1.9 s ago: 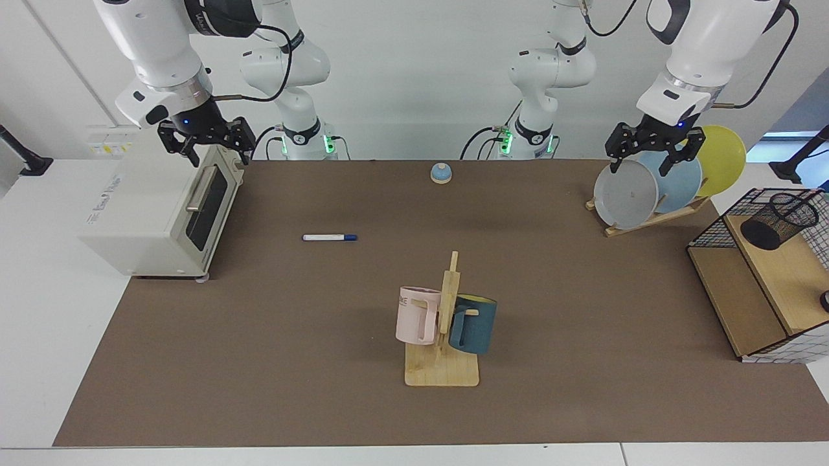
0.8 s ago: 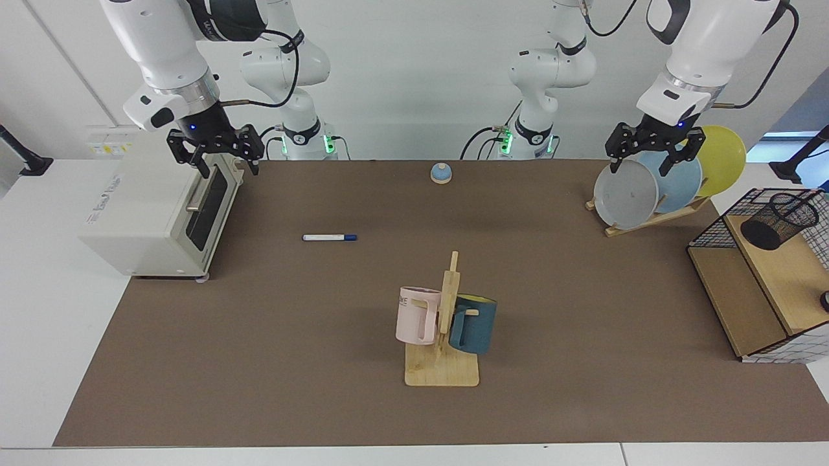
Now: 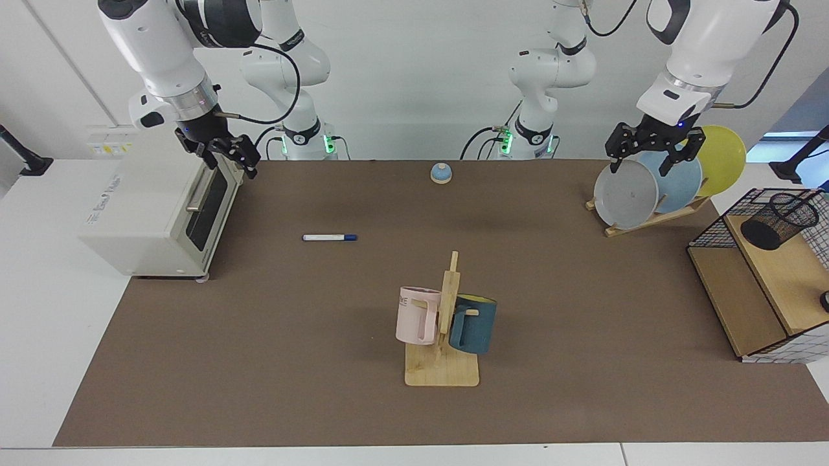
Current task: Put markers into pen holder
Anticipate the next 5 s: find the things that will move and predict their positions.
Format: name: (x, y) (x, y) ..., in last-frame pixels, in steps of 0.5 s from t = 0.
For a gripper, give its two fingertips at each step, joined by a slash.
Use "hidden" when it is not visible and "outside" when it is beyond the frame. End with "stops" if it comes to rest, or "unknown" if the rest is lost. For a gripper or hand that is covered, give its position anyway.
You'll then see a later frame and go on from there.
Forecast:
white marker with blue cap: (329, 237) (329, 237) (329, 237) (329, 237) (329, 237) (329, 237) (330, 229) (356, 211) (411, 187) (453, 171) (466, 165)
robot's left gripper: (615, 171)/(661, 173) (615, 171)/(662, 173) (597, 171)/(643, 176) (582, 170)/(627, 179) (581, 168)/(624, 183) (582, 165)/(621, 188) (575, 158)/(610, 184) (568, 160)/(591, 191) (550, 160)/(558, 192) (515, 157)/(515, 187) (488, 158)/(484, 184)
robot's right gripper: (217, 167)/(253, 177) (272, 179)/(282, 207) (299, 197)/(297, 226) (311, 215)/(309, 243) (310, 219)/(310, 247) (311, 227)/(311, 243) (312, 229)/(312, 233) (335, 214)/(335, 219) (385, 193)/(385, 198) (432, 178)/(432, 182) (446, 170)/(446, 175)

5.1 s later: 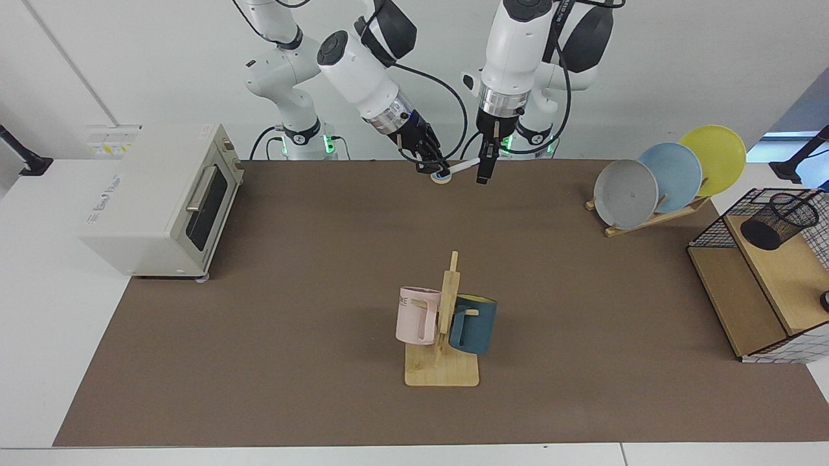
white marker with blue cap: (468, 164) (469, 165) (492, 171) (539, 182) (631, 187) (729, 177) (788, 178) (808, 193) (801, 206) (791, 210) (789, 216)
robot's left gripper: (485, 158)/(481, 183) (481, 168)/(480, 174) (486, 170)/(486, 175) (539, 178)/(540, 184) (648, 182)/(652, 188) (756, 159)/(762, 165) (827, 146)/outside outside outside (826, 173)/outside (809, 163)/outside
robot's right gripper: (447, 169)/(447, 174) (445, 171)/(445, 176) (441, 167)/(441, 183) (362, 179)/(374, 202) (251, 196)/(281, 210) (196, 185)/(241, 186) (208, 178)/(254, 177) stops

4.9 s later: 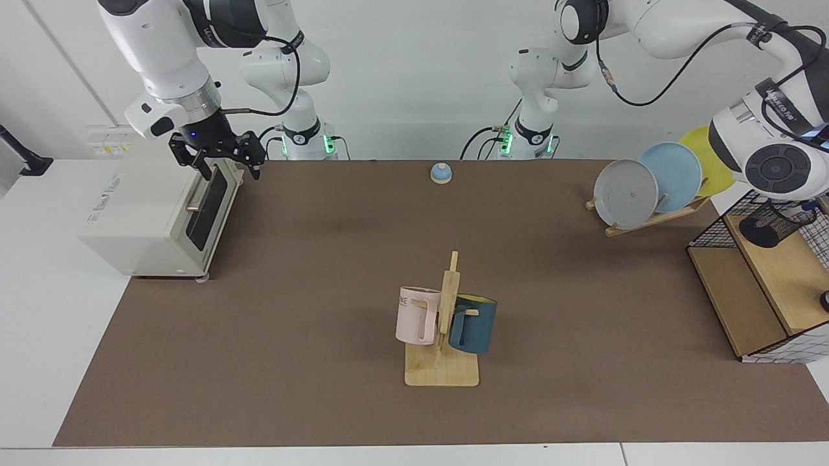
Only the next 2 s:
robot's left gripper: (814, 165)/outside (787, 173)/(819, 212) (683, 204)/(726, 231) (627, 209)/(672, 222) (608, 194)/(650, 200)

